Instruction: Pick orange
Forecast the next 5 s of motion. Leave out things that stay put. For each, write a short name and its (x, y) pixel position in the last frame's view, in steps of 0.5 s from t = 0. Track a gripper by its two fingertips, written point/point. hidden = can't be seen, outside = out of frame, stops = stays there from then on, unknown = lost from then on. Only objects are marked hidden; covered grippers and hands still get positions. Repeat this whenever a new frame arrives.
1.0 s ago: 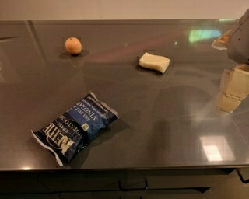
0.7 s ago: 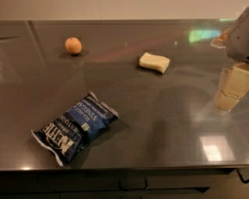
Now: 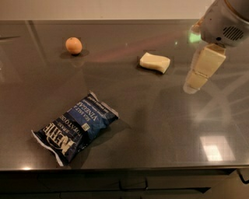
robot gripper: (189, 91)/(192, 31) (163, 77)/(170, 24) (137, 67)/(149, 21) (115, 60)/(131, 20) (102, 56)/(118, 20) (91, 52)/(107, 21) (83, 48)/(99, 21) (77, 47)/(94, 22) (73, 47)/(89, 24) (68, 51)/(84, 27) (63, 53)/(79, 31)

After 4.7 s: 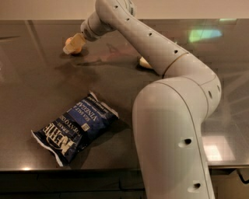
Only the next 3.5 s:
orange: (74, 46) (74, 46) (73, 46) (75, 45) (81, 42) (82, 33) (84, 24) (84, 18)
robot gripper: (66, 52)/(82, 29) (62, 54)/(78, 31) (62, 52)/(75, 36) (66, 48)/(76, 38) (72, 44)/(83, 34) (73, 35)/(84, 25) (75, 27)/(85, 16) (75, 21)/(86, 10)

